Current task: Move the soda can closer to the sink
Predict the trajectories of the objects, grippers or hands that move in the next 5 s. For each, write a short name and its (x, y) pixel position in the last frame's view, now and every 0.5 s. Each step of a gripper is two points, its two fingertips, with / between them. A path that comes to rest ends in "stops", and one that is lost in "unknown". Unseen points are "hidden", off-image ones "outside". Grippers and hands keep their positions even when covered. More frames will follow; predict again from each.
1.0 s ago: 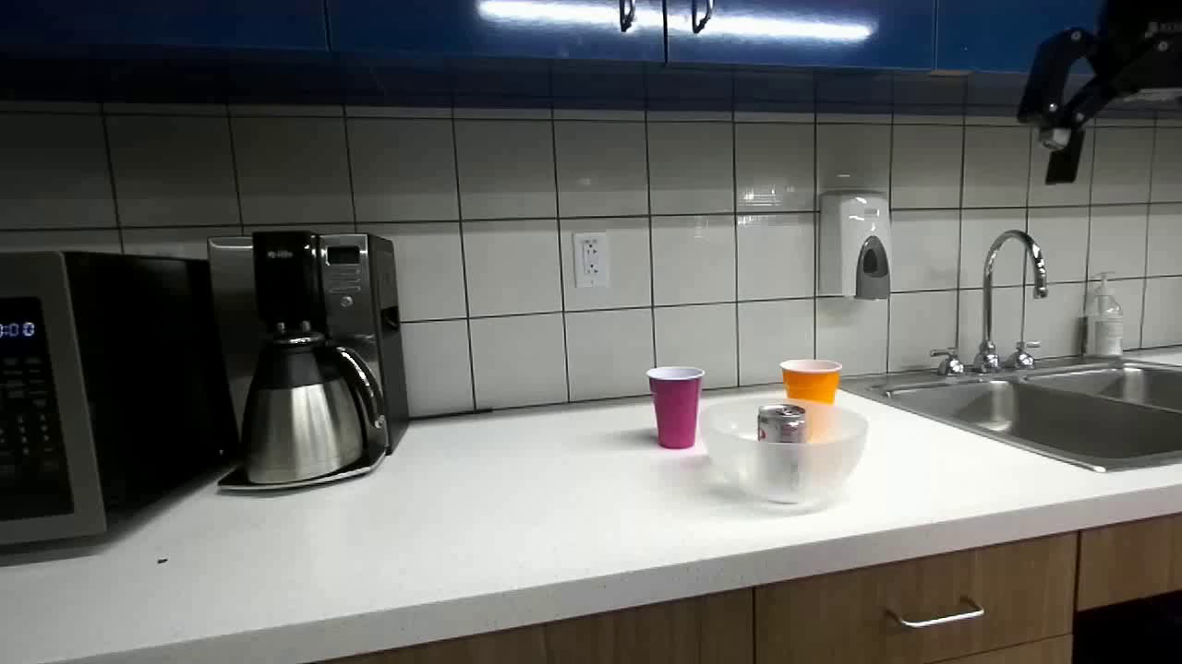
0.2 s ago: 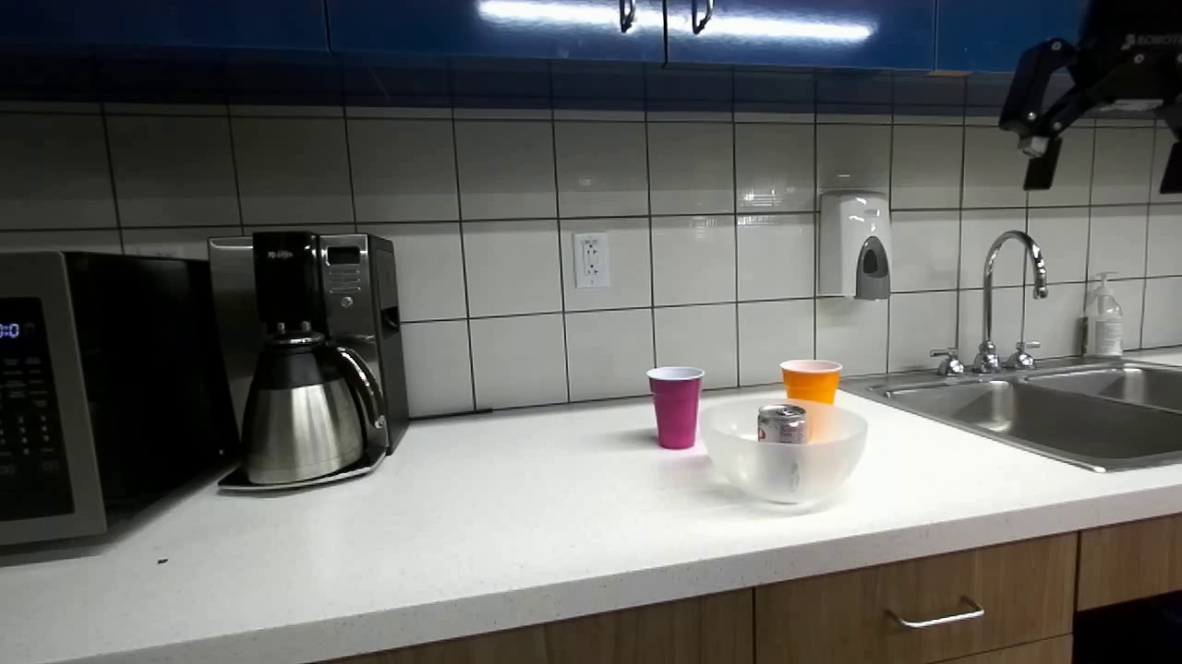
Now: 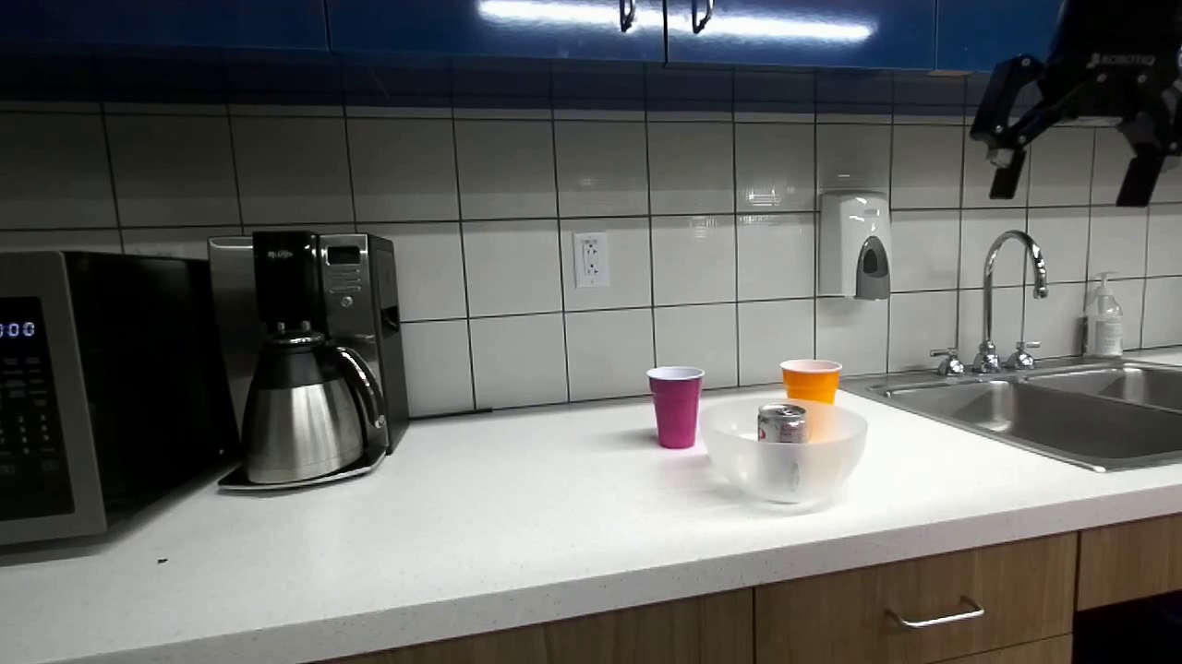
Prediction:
silver soda can: (781, 450) (781, 450) (781, 450) (781, 450) (781, 450) (781, 450) (781, 450) (781, 450) (779, 448) (776, 434) (778, 392)
gripper: (1121, 207)/(1006, 201) (1016, 262)/(918, 252) (943, 312)/(856, 303) (895, 356)/(815, 350) (845, 384)/(771, 379) (820, 407)/(750, 404) (812, 424)/(743, 421) (812, 433)/(744, 431) (801, 440)/(755, 438) (798, 430)/(752, 429) (795, 384)/(751, 383)

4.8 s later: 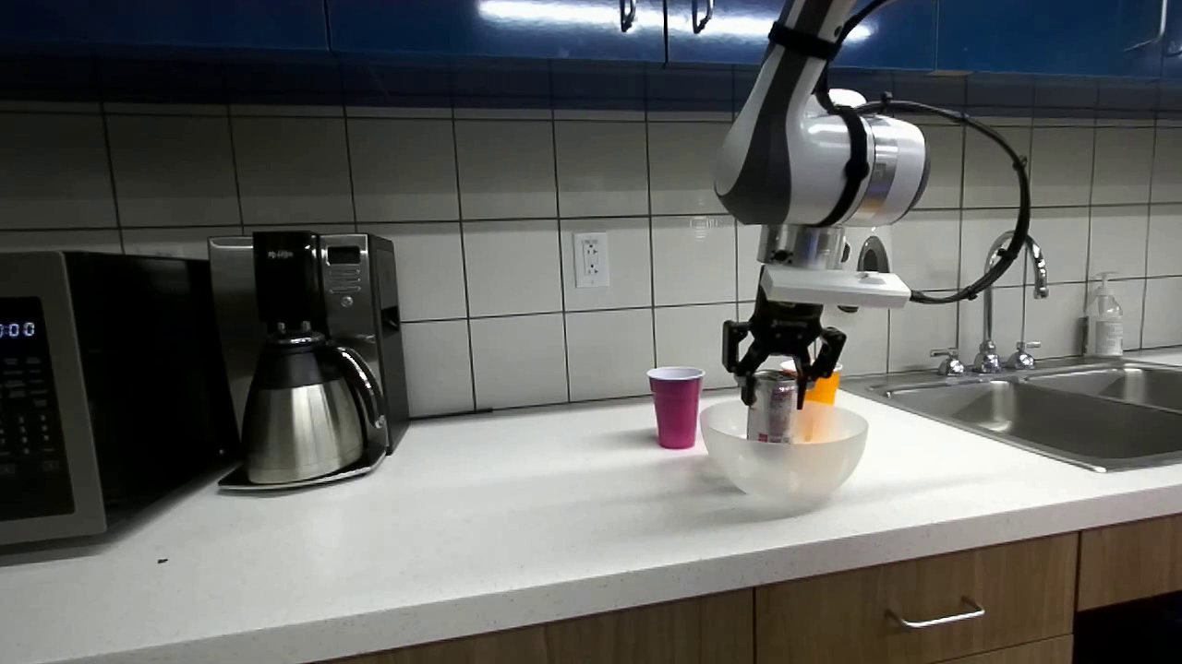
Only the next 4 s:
silver soda can: (770, 413) (789, 361) (839, 334) (903, 344) (936, 382) (927, 414) (924, 428) stops
gripper: (793, 405)/(749, 404) (809, 352)/(765, 350) (860, 324)/(814, 322) (930, 333)/(881, 331) (962, 371)/(912, 369) (951, 407)/(903, 404) (954, 408)/(886, 405) (937, 386)/(872, 386) (930, 347)/(864, 352)

